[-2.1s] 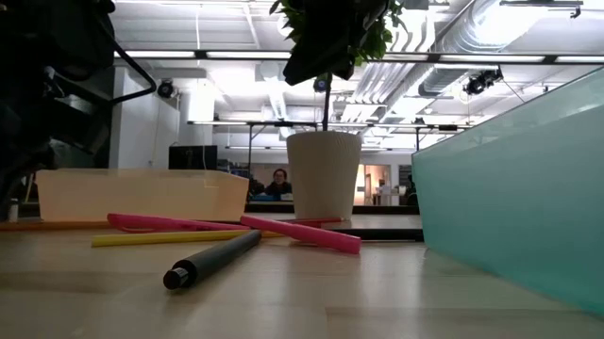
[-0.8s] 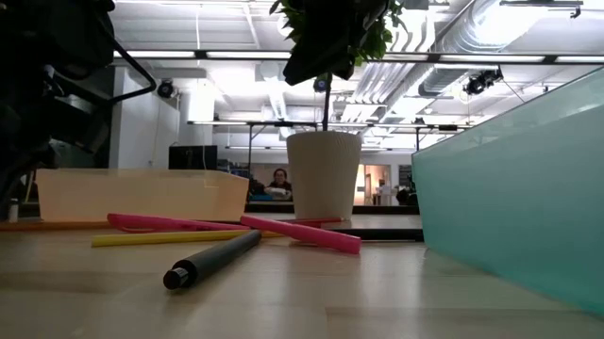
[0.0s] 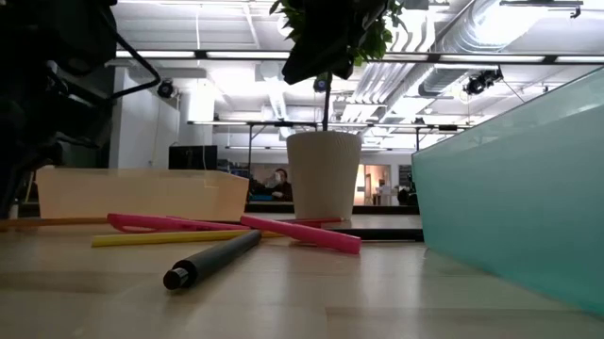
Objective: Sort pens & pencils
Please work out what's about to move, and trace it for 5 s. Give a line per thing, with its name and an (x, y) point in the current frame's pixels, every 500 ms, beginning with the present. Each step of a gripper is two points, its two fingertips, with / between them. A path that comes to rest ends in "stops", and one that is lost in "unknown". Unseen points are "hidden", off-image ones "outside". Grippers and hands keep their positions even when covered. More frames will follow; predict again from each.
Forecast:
orange pencil: (87, 220) (95, 198) (129, 153) hidden hidden hidden hidden hidden hidden hidden hidden
robot's left gripper: outside outside (38, 153)/(37, 153) (80, 123)/(79, 123) (186, 8)/(186, 7) outside outside outside outside stops
robot's right gripper: (285, 76)/(287, 81) (285, 77)/(287, 81) (284, 74)/(286, 79) outside/(291, 6) outside outside outside outside outside outside outside

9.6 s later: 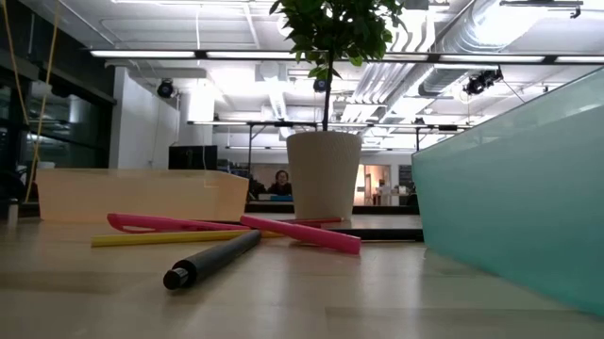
robot's left gripper: outside outside outside outside outside (155, 53)/(149, 45) (155, 136)/(148, 130) (175, 165)/(170, 160) (174, 180)/(162, 172) (167, 187)/(154, 184) (160, 207)/(138, 205)
robot's right gripper: outside outside outside outside (577, 108)/(569, 119) (382, 48)/(383, 59) (314, 19)/(317, 30) outside/(319, 13) (314, 9)/(316, 20) (314, 18)/(316, 28) outside/(323, 4)

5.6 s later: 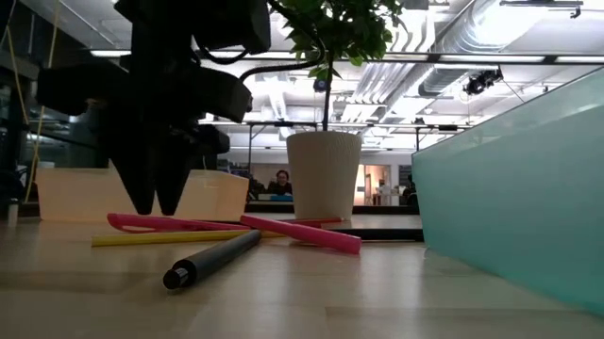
pink pen with clip: (176, 224) (176, 224) (176, 224) (179, 222) (183, 218) (190, 199) (199, 156) (208, 113) (195, 124) (183, 132) hidden
robot's left gripper: (167, 216)/(147, 216) (170, 216)/(150, 216) (166, 223)/(147, 224) (161, 233)/(141, 234) (153, 234)/(148, 234) (172, 209)/(169, 208) (177, 165)/(174, 165) (193, 121)/(192, 120) (184, 122)/(183, 122) (172, 126)/(171, 126) (171, 127)/(168, 126)

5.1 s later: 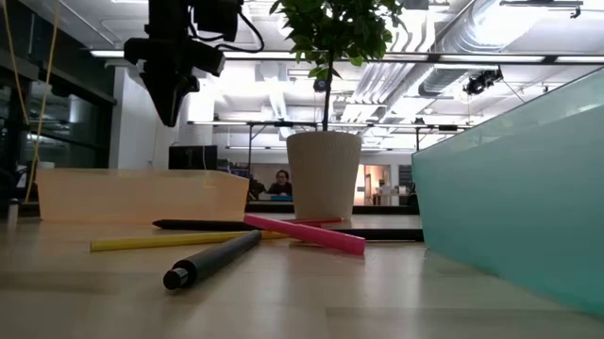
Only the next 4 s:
robot's left gripper: (170, 127)/(167, 126) (203, 112)/(199, 109) (232, 45)/(223, 36) (214, 89)/(205, 82) (215, 143)/(209, 140) (228, 167)/(224, 166) (223, 198)/(213, 196) (221, 210)/(210, 210) (202, 222)/(192, 223)

